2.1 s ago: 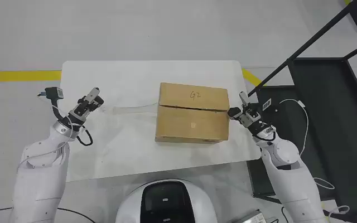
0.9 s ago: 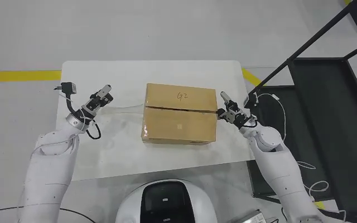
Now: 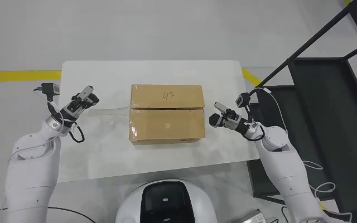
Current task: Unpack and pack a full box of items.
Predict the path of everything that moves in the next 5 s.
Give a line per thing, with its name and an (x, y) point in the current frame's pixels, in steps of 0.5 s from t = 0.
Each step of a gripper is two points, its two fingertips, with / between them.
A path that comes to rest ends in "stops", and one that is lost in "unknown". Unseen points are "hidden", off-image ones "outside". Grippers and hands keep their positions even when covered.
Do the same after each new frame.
robot's left gripper: (97, 93)/(90, 88) (97, 94)/(91, 88) (106, 92)/(102, 93) (105, 89)/(97, 89) (102, 90)/(91, 89) (118, 97)/(108, 93) (129, 104)/(117, 98) (136, 112)/(125, 105) (138, 99)/(122, 88) (141, 109)/(129, 97) (141, 93)/(128, 80)
robot's right gripper: (217, 102)/(209, 117) (218, 102)/(209, 117) (209, 108)/(202, 116) (206, 110)/(197, 116) (206, 145)/(197, 148) (192, 148)/(192, 148) (204, 140)/(199, 143) (220, 140)/(209, 146) (226, 133)/(214, 141) (224, 134)/(213, 142) (222, 132)/(212, 141)

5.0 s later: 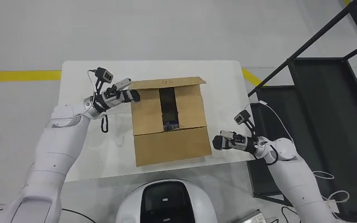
brown cardboard box: (170, 119) (169, 110) (169, 112) (169, 113) (168, 108) stops
robot's left gripper: (141, 93)/(128, 80) (138, 58)/(130, 41) (133, 64)/(136, 46) (129, 74)/(136, 58) (113, 67)/(112, 58) (117, 104)/(111, 105) (115, 111)/(109, 113) (112, 108)/(106, 109) (96, 93)/(83, 94) (96, 98)/(77, 96) (110, 103)/(107, 95)
robot's right gripper: (222, 132)/(212, 141) (225, 128)/(214, 138) (228, 126)/(217, 136) (224, 127)/(215, 138) (221, 113)/(211, 120) (176, 110)/(183, 117) (175, 110)/(182, 117) (153, 113)/(168, 119) (135, 122)/(143, 126) (101, 138)/(120, 132) (138, 117)/(145, 116)

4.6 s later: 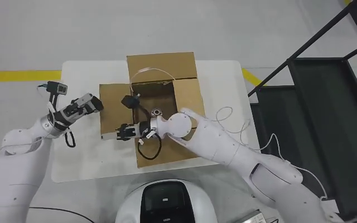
brown cardboard box: (165, 109) (167, 109) (170, 109) (172, 109) (173, 109) (175, 110) (175, 110) (175, 110) (176, 110) stops
blue spray can with red cap: hidden hidden (165, 127) (166, 127) (168, 128) (170, 128) (171, 128) (171, 128) (171, 128) (173, 128) (174, 127)
round metal flange: (157, 113) (158, 113) (160, 113) (162, 113) (164, 113) stops
robot's left gripper: (103, 100)/(89, 96) (113, 102)/(111, 95) (128, 96)/(130, 87) (141, 94)/(143, 87) (148, 92)/(144, 91) (167, 96)/(172, 93) (169, 98)/(175, 93) (181, 92)/(195, 84) (189, 94)/(205, 86) (210, 85)/(222, 78) (201, 76)/(208, 78)
robot's right gripper: (102, 137)/(120, 131) (153, 113)/(158, 113) (196, 101)/(193, 107) (200, 103)/(197, 111) (207, 105)/(203, 112) (228, 107)/(217, 115) (223, 108)/(214, 116) (206, 127)/(200, 134) (190, 137)/(189, 142) (205, 121)/(197, 129) (241, 99)/(225, 108)

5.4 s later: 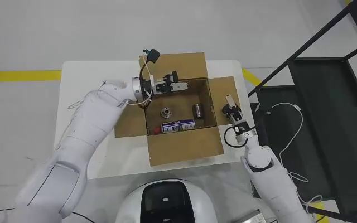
brown cardboard box: (178, 108) (174, 108) (166, 108) stops
shiny metal cylinder: (198, 111) (197, 111) (184, 113) (175, 113) (168, 114) stops
blue spray can with red cap: (174, 127) (173, 127) (165, 127) stops
round metal flange: (166, 113) (165, 113) (158, 113) stops
robot's left gripper: (181, 78)/(187, 87) (154, 82)/(160, 93) (133, 82)/(134, 92) (129, 90)/(126, 99) (124, 95)/(117, 102) (122, 94)/(115, 101) (122, 94)/(115, 101) (122, 94)/(115, 101) (119, 93)/(116, 98) (102, 83)/(103, 90) (102, 83)/(103, 90)
robot's right gripper: (228, 95)/(226, 104) (210, 99)/(217, 108) (199, 101)/(208, 109) (197, 99)/(215, 99) (165, 112)/(192, 101) (165, 112)/(192, 101) (165, 112)/(192, 101) (165, 112)/(192, 101) (163, 112)/(190, 101) (151, 108)/(179, 107) (147, 105)/(176, 106)

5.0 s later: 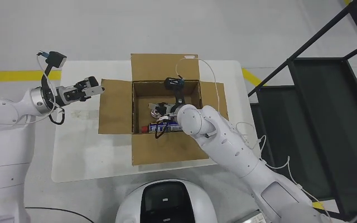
shiny metal cylinder: (168, 114) (168, 114) (168, 114) (167, 114) (166, 112) (164, 110) (171, 106) (183, 105) (187, 105) (210, 105) (232, 105)
robot's left gripper: (102, 83)/(103, 90) (91, 77)/(95, 81) stops
robot's right gripper: (147, 105)/(176, 106) (150, 108)/(178, 107) (159, 110)/(174, 110) (158, 113)/(175, 113) (161, 113)/(171, 113) (155, 109)/(164, 109) (161, 104)/(169, 104) (174, 101)/(180, 102) (176, 99)/(182, 100) (230, 97)/(233, 99) (235, 102)/(239, 103)

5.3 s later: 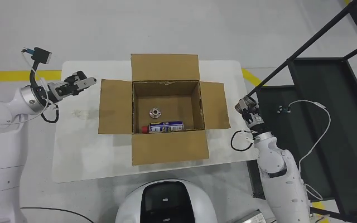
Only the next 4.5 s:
shiny metal cylinder: (245, 105) (246, 108) (245, 111) (241, 113) (237, 113) (236, 119) (236, 124) stops
robot's right gripper: (239, 99)/(245, 100) (238, 105)/(244, 104) (238, 108)/(244, 107) (235, 111)/(242, 109) (228, 111)/(235, 110) (225, 116)/(236, 113) (229, 120)/(251, 115) (237, 114)/(261, 105) (237, 112)/(261, 102) (236, 109)/(262, 99)

